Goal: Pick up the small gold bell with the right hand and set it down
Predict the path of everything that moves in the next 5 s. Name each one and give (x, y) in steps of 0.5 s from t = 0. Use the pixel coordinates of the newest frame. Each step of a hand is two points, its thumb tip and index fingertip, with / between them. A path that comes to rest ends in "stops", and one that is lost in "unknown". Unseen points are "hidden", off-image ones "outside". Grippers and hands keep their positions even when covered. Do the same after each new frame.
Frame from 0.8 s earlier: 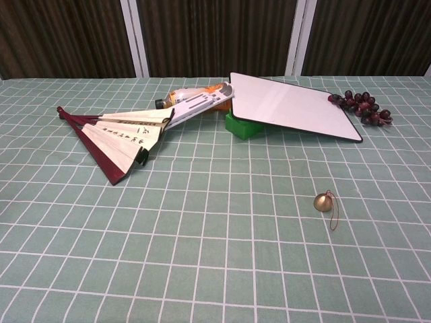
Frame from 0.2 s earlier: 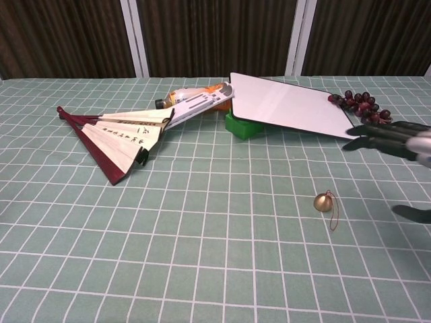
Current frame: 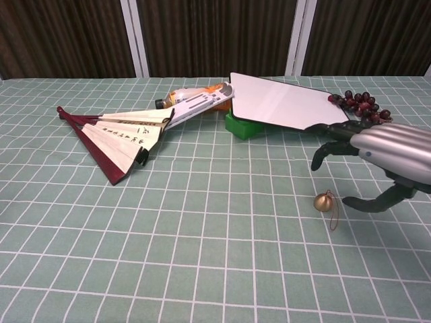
small gold bell with red cord: (323, 203) (323, 203) (323, 203) (323, 203) (323, 203) (333, 182) (330, 177) (312, 188) (297, 201) (292, 205) (292, 205)
right robot hand: (343, 201)/(314, 169) (330, 196)/(320, 187) (330, 197)/(323, 190) (329, 197)/(323, 192) (327, 197)/(324, 193) (339, 176)/(336, 172) (336, 170)/(333, 165) (317, 181)/(314, 177) (301, 193)/(298, 190) (298, 197)/(284, 183) (302, 196)/(270, 165)

